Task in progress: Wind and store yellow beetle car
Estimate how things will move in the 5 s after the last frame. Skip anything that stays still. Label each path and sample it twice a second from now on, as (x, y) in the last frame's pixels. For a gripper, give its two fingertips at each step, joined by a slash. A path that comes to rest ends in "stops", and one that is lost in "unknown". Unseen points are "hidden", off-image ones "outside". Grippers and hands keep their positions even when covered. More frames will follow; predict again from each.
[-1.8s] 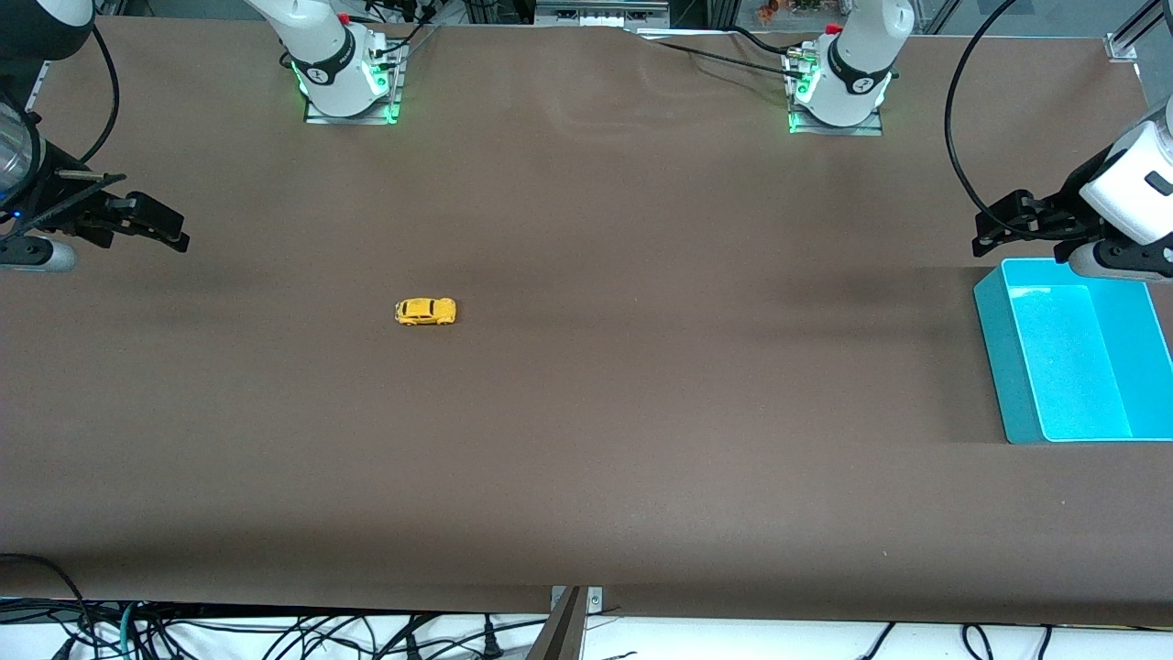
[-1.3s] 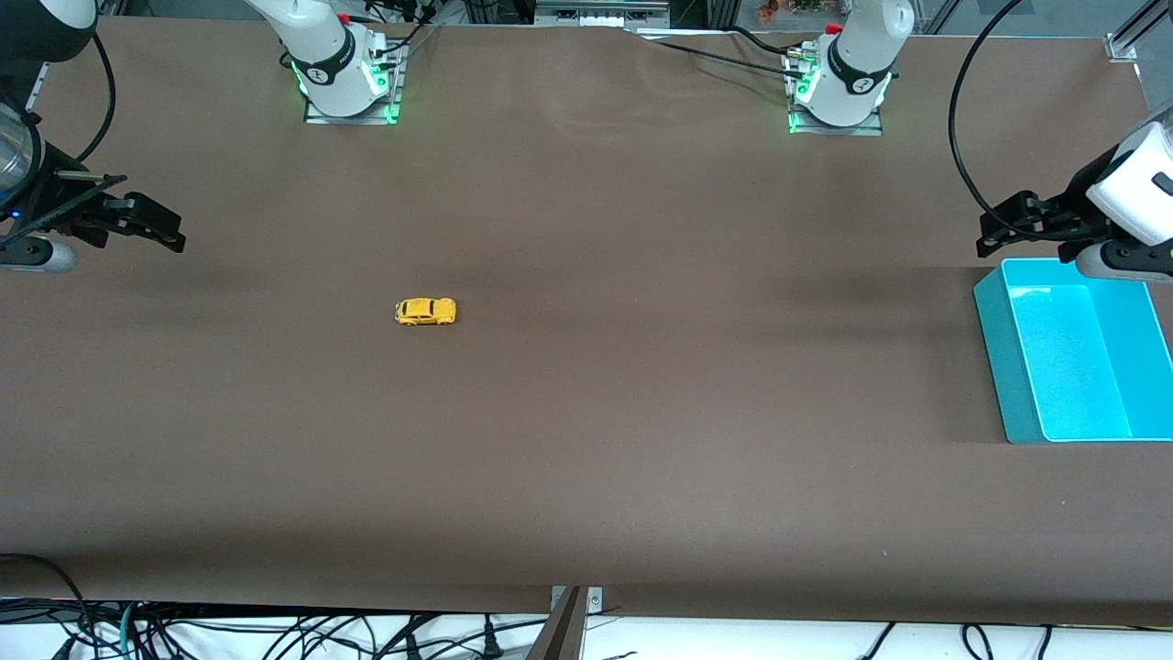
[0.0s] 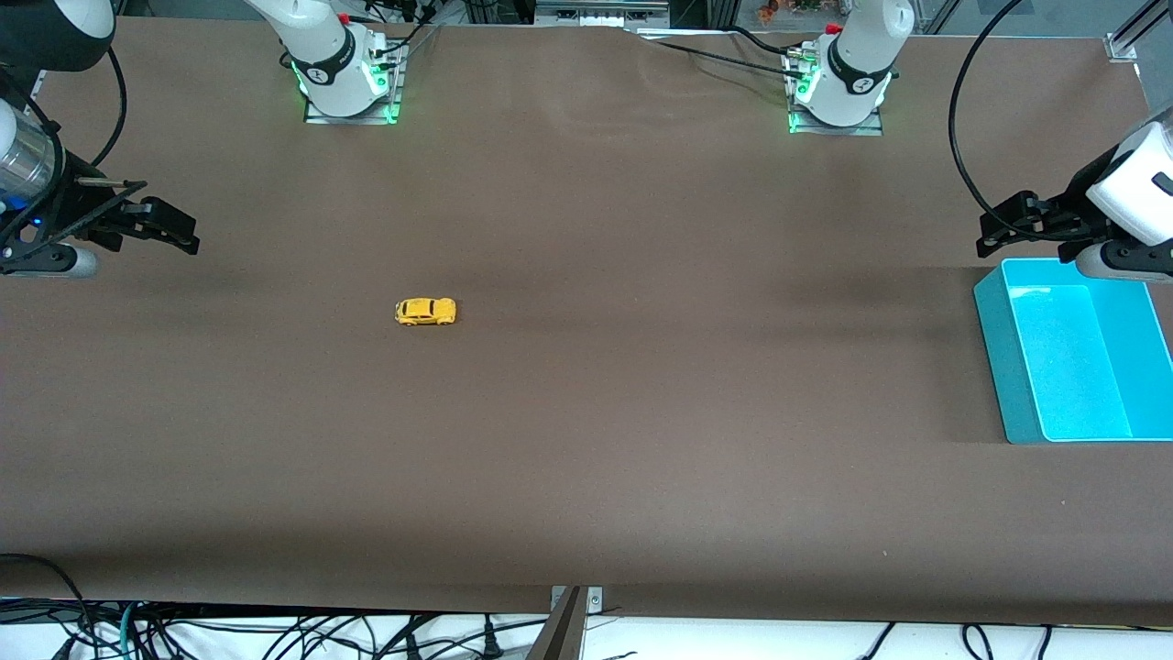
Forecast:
yellow beetle toy car: (425, 312) (425, 312) (425, 312) (425, 312) (425, 312) (425, 312) (425, 312) (425, 312) (424, 312) (418, 312) (399, 312)
robot's right gripper: (123, 245)/(193, 248) (142, 263)/(211, 248) (241, 278)/(286, 232) (338, 296)/(358, 249) (387, 322)/(393, 277) (414, 328)/(417, 285) (424, 329)/(425, 288) (427, 322)/(426, 300) (424, 322)/(425, 301) (421, 322)/(422, 301) (401, 322)/(403, 300)

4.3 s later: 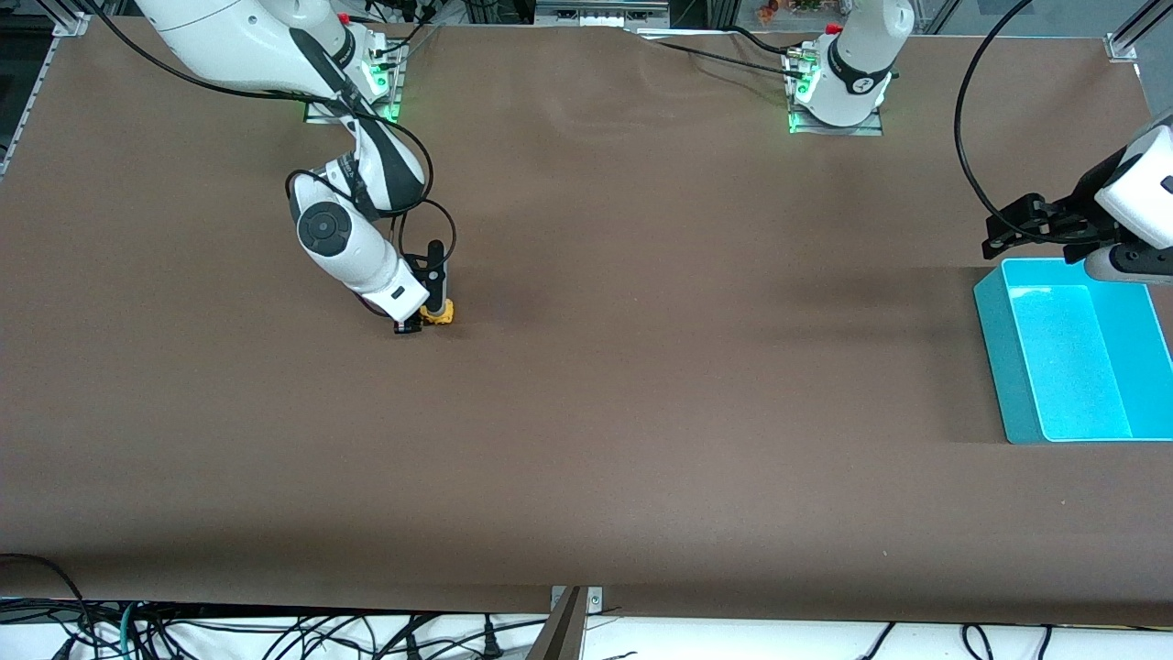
yellow beetle toy car: (423, 312) (411, 312) (382, 312) (352, 310) (340, 309) (329, 309) (317, 308) (320, 308) (401, 310) (596, 322) (764, 332)
robot's right gripper: (423, 322)/(424, 301) (410, 322)/(412, 301) (378, 321)/(381, 299) (349, 320)/(351, 299) (326, 320)/(327, 298) (316, 319)/(318, 297) (315, 319)/(317, 297) (312, 318)/(314, 282) (292, 310)/(294, 261) (274, 328)/(288, 276) (252, 343)/(283, 291)

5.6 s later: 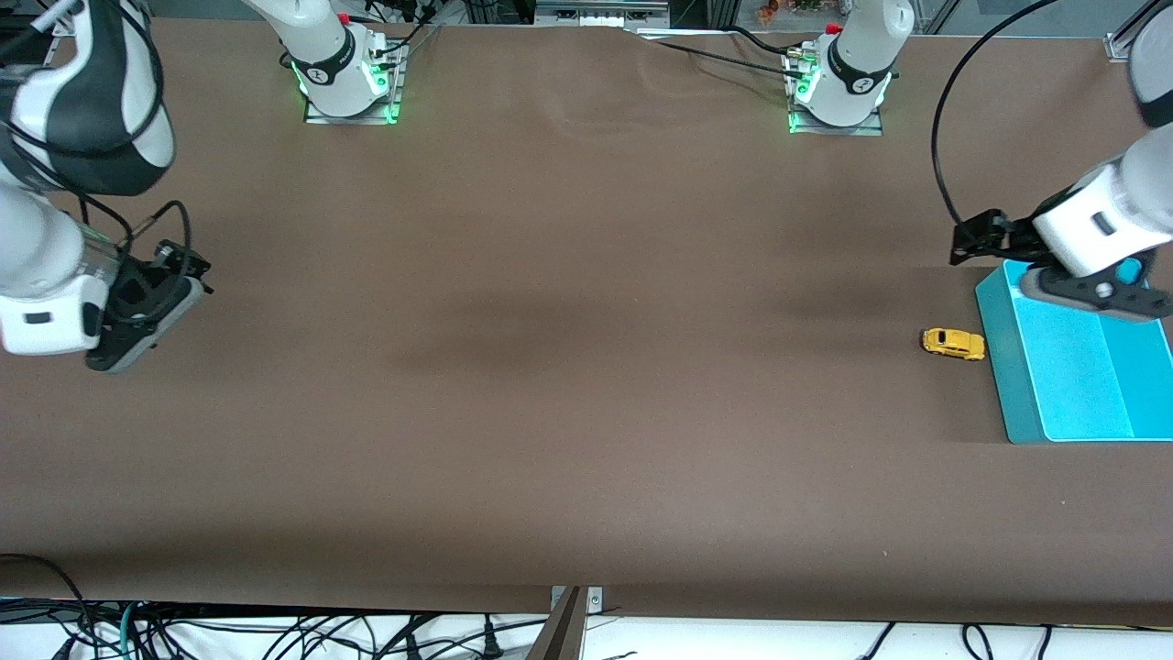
yellow beetle toy car: (953, 343) (953, 343) (953, 343) (953, 343) (953, 343) (953, 343) (953, 343) (953, 343) (965, 338) (981, 332) (996, 327)
robot's left gripper: (959, 256)/(1028, 272) (912, 257)/(951, 306) (907, 292)/(912, 345) (939, 306)/(940, 352) (960, 310)/(964, 352) (951, 314)/(955, 354) (947, 317)/(951, 356) (950, 327)/(953, 351) (952, 331)/(955, 350) (950, 324)/(953, 344) (992, 313)/(994, 337)
robot's right gripper: (154, 340)/(205, 290) (144, 305)/(209, 277) (129, 255)/(195, 250) (73, 236)/(138, 237) (108, 232)/(178, 238) (106, 232)/(173, 239) stops

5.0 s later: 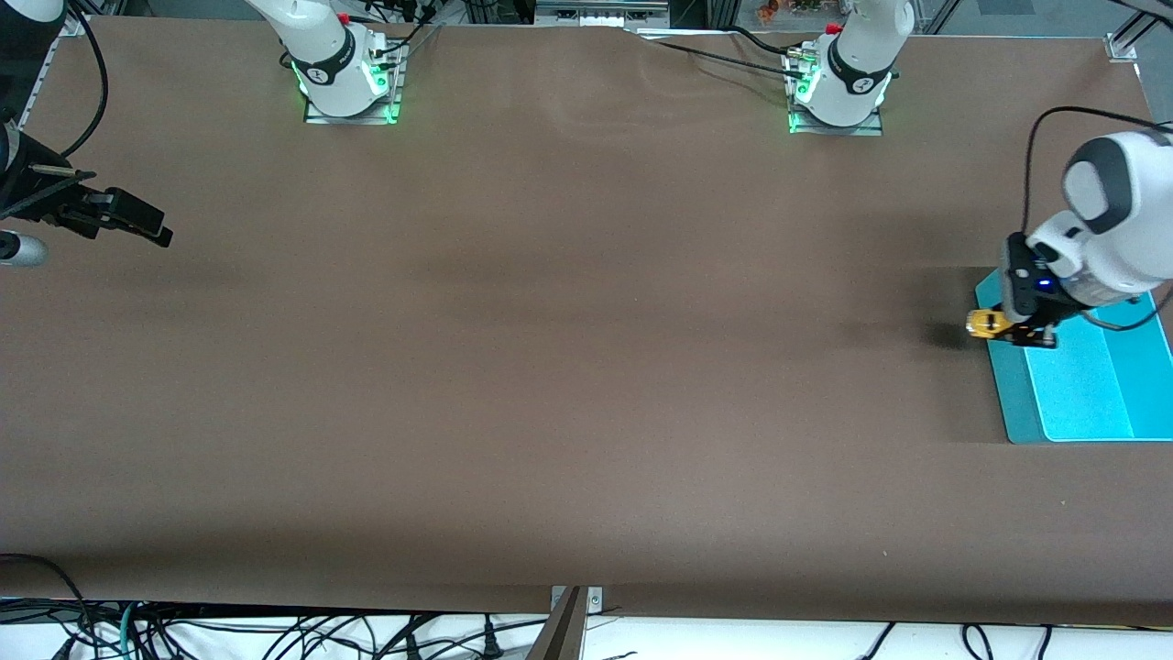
yellow beetle toy car: (997, 326) (1073, 319) (1066, 353) (1052, 365) stops
robot's left gripper: (1000, 313)/(1002, 337) (1079, 303)/(1082, 328) (1068, 342)/(1071, 365) (1049, 355)/(1052, 376) (1038, 355)/(1041, 377) (1042, 351)/(1046, 383) (1061, 326)/(1073, 375) (1013, 311)/(1049, 358) (960, 271)/(1021, 299) (973, 219)/(1043, 228) (994, 220)/(1065, 216)

